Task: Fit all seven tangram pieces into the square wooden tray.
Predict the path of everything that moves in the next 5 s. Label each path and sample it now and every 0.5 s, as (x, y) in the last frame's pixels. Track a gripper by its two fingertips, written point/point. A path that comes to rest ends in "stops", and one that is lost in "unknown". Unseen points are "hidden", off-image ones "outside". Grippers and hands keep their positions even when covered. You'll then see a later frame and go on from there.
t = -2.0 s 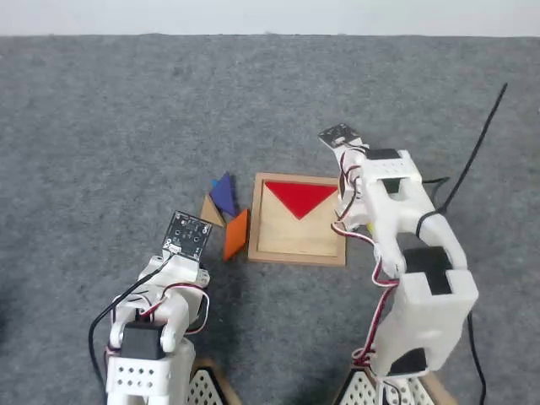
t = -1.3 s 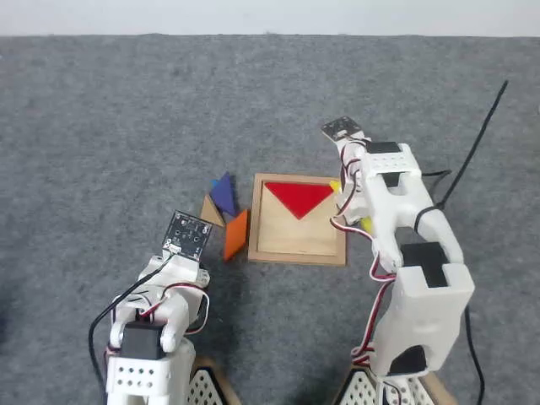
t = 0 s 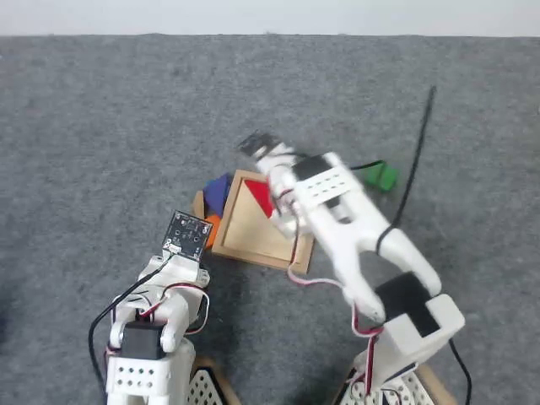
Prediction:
large yellow triangle: hidden (317, 202) (310, 207) (289, 224) (279, 229) (263, 227) (250, 221) (245, 217) (243, 216) stops
right gripper: (292, 216)/(304, 207) (349, 190)/(360, 185) (335, 198)/(345, 192) (311, 218)/(321, 212) (297, 232)/(307, 226) (273, 238)/(283, 231) (257, 236)/(266, 228) (252, 225)/(261, 217) (241, 219)/(250, 211) (231, 217)/(240, 209) (259, 216)/(268, 210)

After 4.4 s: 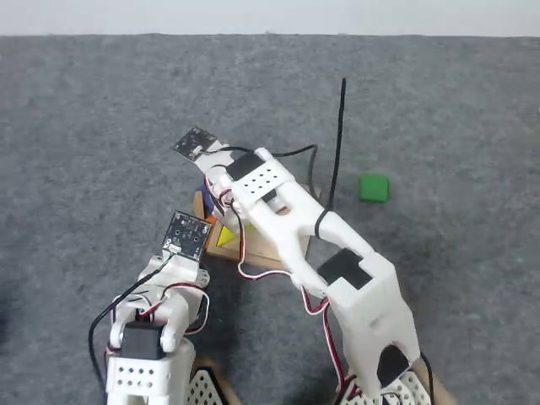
square wooden tray: (266, 222) (266, 222) (266, 222) (266, 222) (266, 222) (296, 215) (307, 213) stops
large red triangle: (272, 197) (272, 197) (272, 197) (272, 197) (273, 197) (293, 190) (300, 186) stops
large yellow triangle: (240, 215) (240, 215) (240, 215) (240, 215) (240, 215) (271, 216) (281, 216) stops
left gripper: (191, 283)/(182, 280) (191, 283)/(182, 280) (191, 283)/(182, 280) (191, 283)/(182, 280) (191, 283)/(182, 280) (191, 283)/(182, 280) (191, 283)/(182, 280) (198, 284)/(189, 281) (196, 286)/(187, 281) (182, 252)/(166, 245) (191, 236)/(169, 225)
right gripper: (231, 217)/(240, 208) (250, 217)/(258, 210) (295, 214)/(305, 211) (300, 214)/(310, 212) (293, 219)/(303, 217) (330, 199)/(340, 197) (332, 191)/(342, 188) (353, 216)/(364, 213) (393, 243)/(405, 243) (405, 254)/(417, 255) (400, 256)/(412, 256)

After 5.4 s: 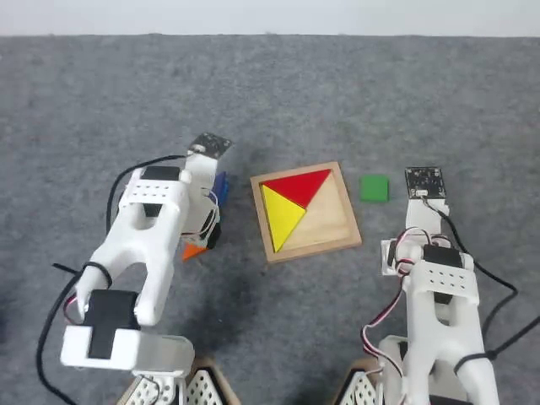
orange parallelogram: (201, 237) (193, 240) (179, 238) (168, 235) (162, 233) (163, 232) (166, 229) (170, 226) (197, 262) (187, 254) (187, 254)
left gripper: (212, 245)/(187, 231) (204, 252)/(182, 236) (187, 245)/(168, 228) (171, 231)/(153, 216) (167, 231)/(147, 215) (175, 242)/(153, 224) (173, 241)/(156, 221) (170, 240)/(159, 219) (201, 272)/(191, 252) (193, 262)/(180, 244) (189, 245)/(172, 230)

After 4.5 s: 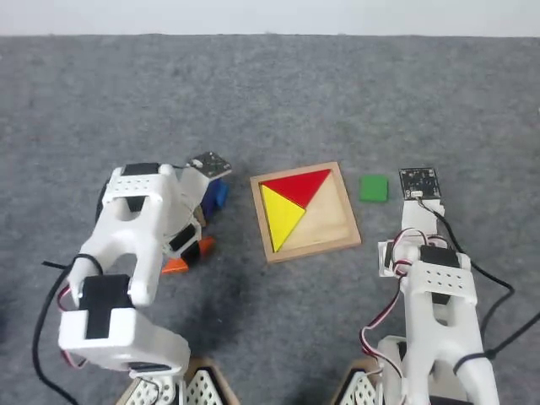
orange parallelogram: (187, 254) (187, 254) (187, 253) (186, 253) (186, 245) (216, 233) (283, 206) (321, 186) (331, 177) (331, 190) (333, 188)
left gripper: (193, 262)/(180, 244) (189, 245)/(172, 230) (194, 255)/(176, 239) (198, 259)/(181, 242) (200, 251)/(185, 235) (230, 238)/(215, 223) (300, 207)/(279, 197) (338, 184)/(314, 179) (350, 172)/(326, 168) (348, 184)/(323, 180) (350, 178)/(319, 174)
right gripper: (396, 258)/(408, 258) (396, 258)/(408, 258) (393, 258)/(405, 258) (391, 258)/(403, 257) (391, 258)/(403, 257) (392, 258)/(404, 257) (396, 258)/(408, 258) (407, 259)/(418, 260) stops

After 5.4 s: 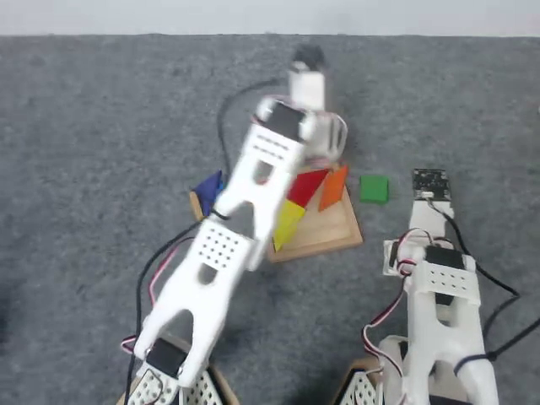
square wooden tray: (307, 212) (307, 212) (307, 212) (307, 212) (307, 212) (301, 215) (291, 219) stops
large red triangle: (299, 186) (299, 186) (299, 186) (299, 186) (299, 186) (292, 189) (282, 193) stops
large yellow triangle: (281, 216) (281, 216) (281, 216) (281, 216) (281, 216) (275, 219) (265, 224) stops
orange parallelogram: (333, 188) (333, 188) (333, 188) (332, 190) (331, 191) (323, 196) (314, 201) stops
left gripper: (334, 159)/(300, 155) (236, 165)/(194, 166) (159, 176)/(112, 179) (167, 201)/(121, 203) (176, 227)/(131, 227) (181, 242)/(137, 241) (181, 242)/(137, 241) (182, 244)/(138, 242) (182, 243)/(137, 241) (181, 239)/(137, 238) (176, 213)/(133, 211)
right gripper: (402, 258)/(413, 258) (376, 228)/(388, 226) (355, 203)/(366, 199) (350, 194)/(361, 191) (345, 186)/(356, 183) (335, 182)/(345, 179) (322, 183)/(332, 180) (308, 190)/(318, 186) (307, 190)/(317, 185) (312, 189)/(322, 185) (347, 206)/(358, 202)

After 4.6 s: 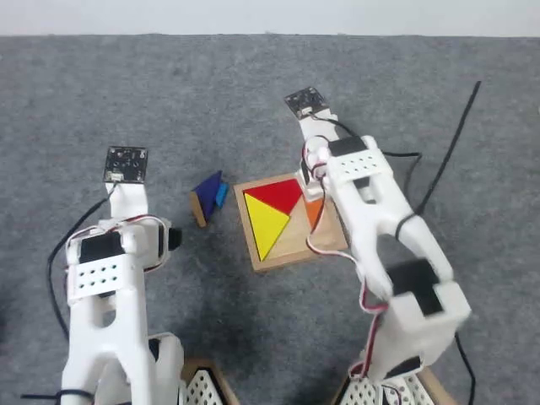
small tan triangle: (197, 209) (197, 209) (197, 209) (197, 209) (184, 217) (179, 213) (177, 221) (175, 229) (176, 227) (167, 210) (159, 204)
left gripper: (181, 238)/(137, 237) (175, 207)/(132, 204) (190, 197)/(149, 192) (206, 197)/(169, 194) (192, 197)/(168, 193) (208, 211)/(175, 202) (200, 222)/(167, 212) (193, 233)/(159, 222) (197, 224)/(161, 219) (175, 219)/(159, 211) (170, 189)/(150, 186)
right gripper: (313, 189)/(323, 185) (356, 210)/(367, 207) (350, 212)/(361, 209) (349, 217)/(360, 213) stops

